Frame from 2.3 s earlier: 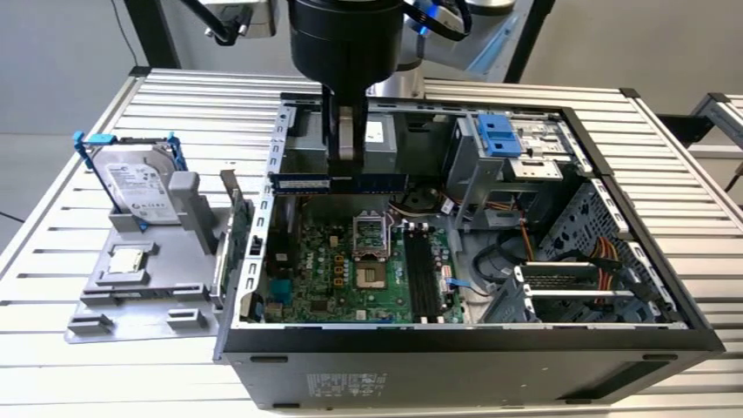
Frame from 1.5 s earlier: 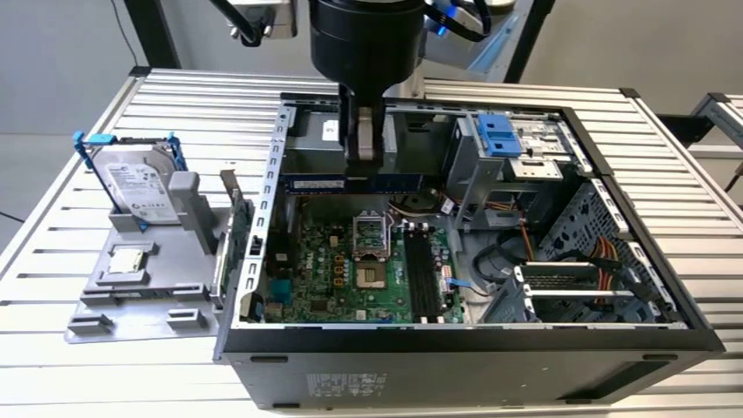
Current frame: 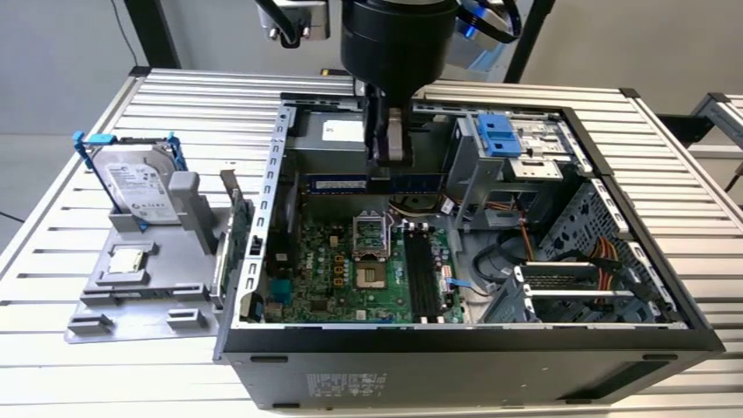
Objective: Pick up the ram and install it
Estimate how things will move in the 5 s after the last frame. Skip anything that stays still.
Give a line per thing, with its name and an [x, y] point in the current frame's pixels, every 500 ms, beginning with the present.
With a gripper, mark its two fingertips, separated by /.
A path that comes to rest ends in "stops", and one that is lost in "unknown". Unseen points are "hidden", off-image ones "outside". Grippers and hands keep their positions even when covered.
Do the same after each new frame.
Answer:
blue RAM stick: [376, 183] [378, 183] [381, 183] [383, 183] [385, 183] [386, 183] [387, 183] [388, 183] [391, 184] [395, 184] [399, 185]
gripper: [376, 186]/[376, 186] [377, 186]/[377, 186] [379, 186]/[379, 186] [382, 186]/[382, 186] [385, 186]/[385, 186] [387, 186]/[387, 186] [388, 186]/[388, 186] [388, 186]/[388, 186] [388, 186]/[388, 186] [393, 186]/[393, 186] [397, 187]/[397, 187]

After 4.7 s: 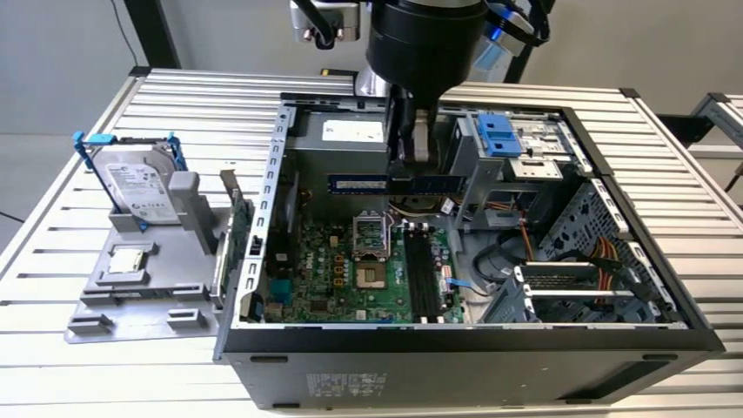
blue RAM stick: [396, 185] [401, 185] [407, 185] [414, 185] [421, 185] [428, 186] [434, 186] [437, 186] [439, 186] stops
gripper: [395, 187]/[395, 187] [399, 187]/[399, 187] [407, 187]/[407, 187] [413, 187]/[413, 187] [419, 187]/[419, 187] [426, 187]/[426, 187] [432, 187]/[432, 187] [437, 188]/[437, 188] stops

